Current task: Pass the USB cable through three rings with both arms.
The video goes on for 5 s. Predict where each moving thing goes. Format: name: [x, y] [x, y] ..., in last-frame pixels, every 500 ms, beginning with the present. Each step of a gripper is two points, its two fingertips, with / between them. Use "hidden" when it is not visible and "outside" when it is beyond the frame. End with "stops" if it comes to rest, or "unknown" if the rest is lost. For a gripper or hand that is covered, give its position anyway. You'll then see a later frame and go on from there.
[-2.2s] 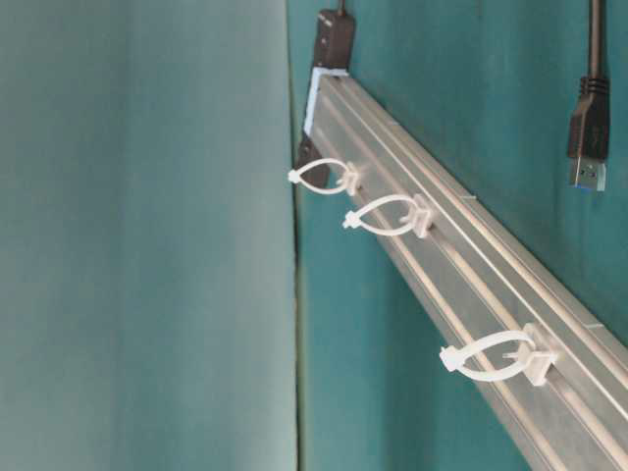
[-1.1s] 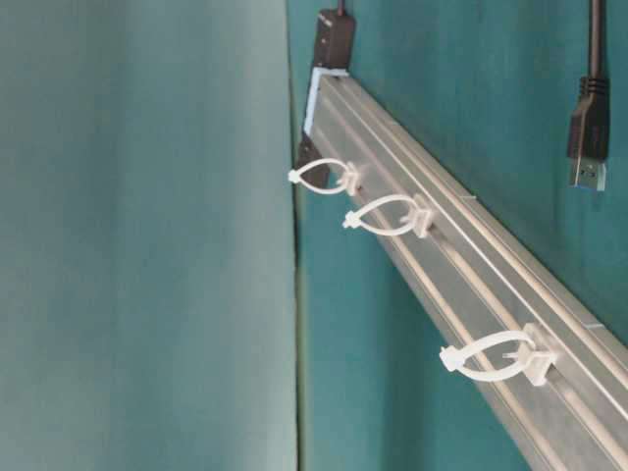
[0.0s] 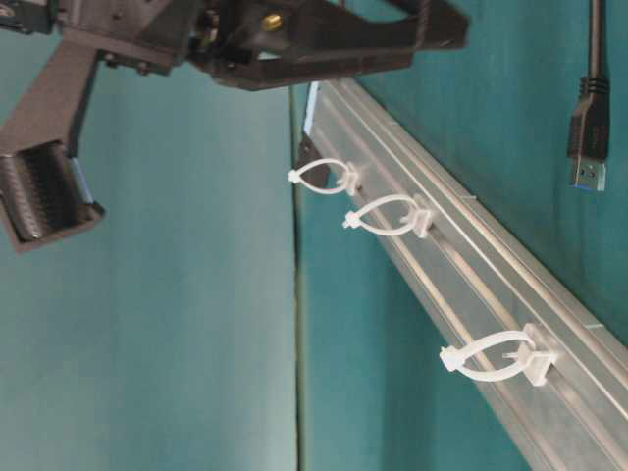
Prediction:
black USB cable: [592, 108] [592, 108] [592, 108] [592, 108] [596, 108] [602, 103] [508, 94] [279, 95] [107, 93] [140, 85] [198, 78]
right gripper: [465, 31]/[411, 59] [533, 71]/[464, 99] [612, 49]/[530, 83] [626, 39]/[566, 72] [626, 38]/[596, 64] [618, 39]/[614, 49] [530, 33]/[520, 45] [297, 50]/[290, 62] [120, 63]/[116, 74] [149, 65]/[145, 76] [208, 73]/[204, 84]

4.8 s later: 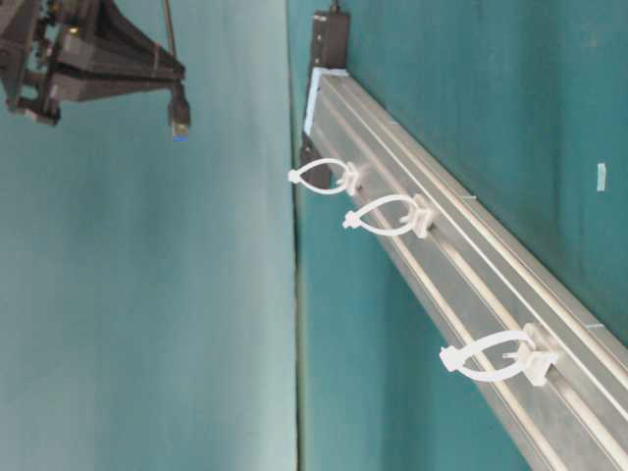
black USB cable: [177, 82] [228, 71] [261, 87] [274, 97] [283, 104] [292, 112] [295, 117] [295, 119] stops
right gripper: [185, 71]/[180, 81] [242, 76]/[238, 88] [284, 107]/[280, 118] [301, 124]/[296, 135] [312, 138]/[307, 149] [323, 152]/[318, 163] [325, 155]/[320, 166] [325, 157]/[320, 168] [325, 160]/[320, 170] stops
left gripper: outside outside outside outside outside outside [136, 357]/[143, 393] [267, 257]/[272, 291] [317, 208]/[317, 248] [328, 191]/[327, 232] [341, 192]/[338, 225]

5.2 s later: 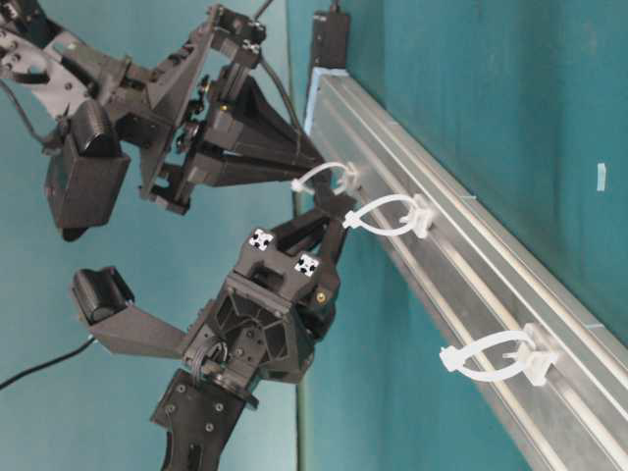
black USB cable: [296, 122] [296, 122] [296, 122] [297, 126] [294, 129] [297, 137] [299, 137] [304, 137] [306, 137] [310, 131] [316, 123]
right gripper: [325, 163]/[320, 174] [326, 163]/[319, 175] [327, 167]/[310, 182] [319, 154]/[281, 187] [320, 196]/[273, 228] [345, 192]/[302, 221] [349, 195]/[316, 215] [338, 201]/[329, 209] [341, 198]/[333, 207] [352, 181]/[345, 190] [367, 157]/[360, 166]
left gripper: [348, 198]/[343, 224] [348, 202]/[344, 218] [350, 204]/[346, 219] [361, 226]/[356, 239] [347, 221]/[343, 236] [343, 234]/[339, 250] [346, 233]/[341, 248] [345, 233]/[340, 250] [340, 233]/[336, 260] [301, 296]/[304, 329] [233, 403]/[250, 423]

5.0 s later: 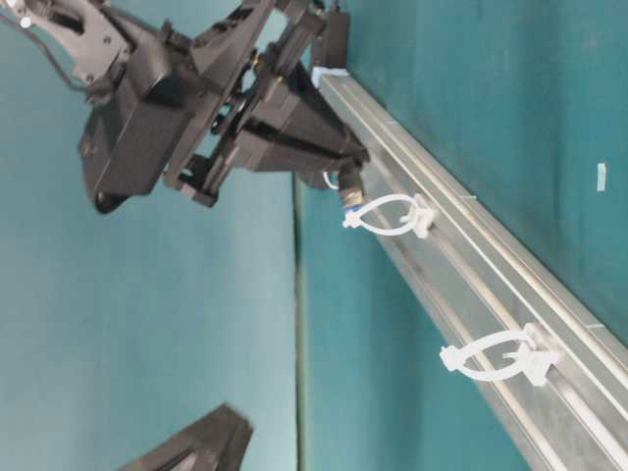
black USB cable: [316, 123] [323, 127] [321, 138] [325, 152] [329, 162] [329, 162] [329, 162] [329, 162] [329, 163] [330, 164] [333, 167]
right gripper: [368, 156]/[361, 165] [384, 155]/[377, 166] [390, 172]/[383, 183] [401, 188]/[394, 199] [402, 204]/[394, 215] [398, 206]/[391, 216] [395, 207]/[388, 218] [394, 207]/[388, 218] [394, 207]/[388, 217] [395, 206]/[387, 216] [397, 199]/[377, 218]
left gripper: [231, 407]/[247, 427] [210, 437]/[233, 447] [210, 437]/[233, 447] [210, 436]/[234, 447] [225, 419]/[252, 434] [297, 332]/[320, 366] [369, 246]/[388, 298] [406, 228]/[415, 268] [404, 233]/[412, 259] [406, 236]/[411, 251] [411, 246]/[416, 260]

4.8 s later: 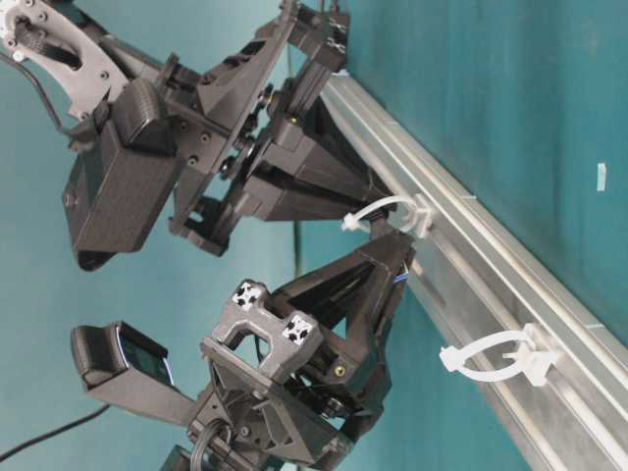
black USB cable: [330, 164] [339, 173] [347, 181] [348, 187] [349, 193] [349, 194] [351, 193] [353, 191] [358, 198] [365, 209] [376, 229]
right gripper: [396, 205]/[387, 215] [398, 189]/[360, 224] [397, 184]/[341, 235] [407, 214]/[355, 258] [418, 248]/[373, 283] [413, 259]/[396, 274] [414, 251]/[404, 261] [421, 243]/[411, 255] [436, 257]/[425, 270] [454, 279]/[443, 292] [472, 312]/[459, 324]
left gripper: [406, 236]/[411, 251] [418, 261]/[424, 276] [424, 280]/[430, 295] [422, 294]/[428, 310] [421, 310]/[428, 325] [420, 314]/[427, 329] [400, 312]/[421, 355] outside outside outside outside

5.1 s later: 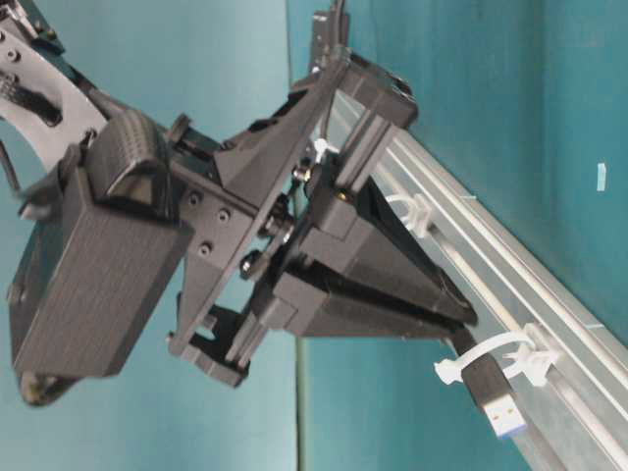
black USB cable: [379, 234] [385, 242] [391, 249] [391, 249] [391, 249] [391, 249] [392, 248] [395, 247] [397, 246] stops
right gripper: [476, 319]/[462, 332] [495, 340]/[479, 353] [511, 358]/[492, 371] [507, 358]/[489, 371] [506, 358]/[488, 371] [507, 353]/[485, 366] [510, 330]/[479, 355] [515, 286]/[453, 347] [485, 258]/[412, 326] [432, 241]/[369, 294] [391, 228]/[335, 269]
left gripper: outside outside outside [510, 404]/[535, 469] [545, 409]/[549, 437] [548, 406]/[551, 430] [545, 404]/[548, 427] [539, 406]/[543, 430] outside outside outside

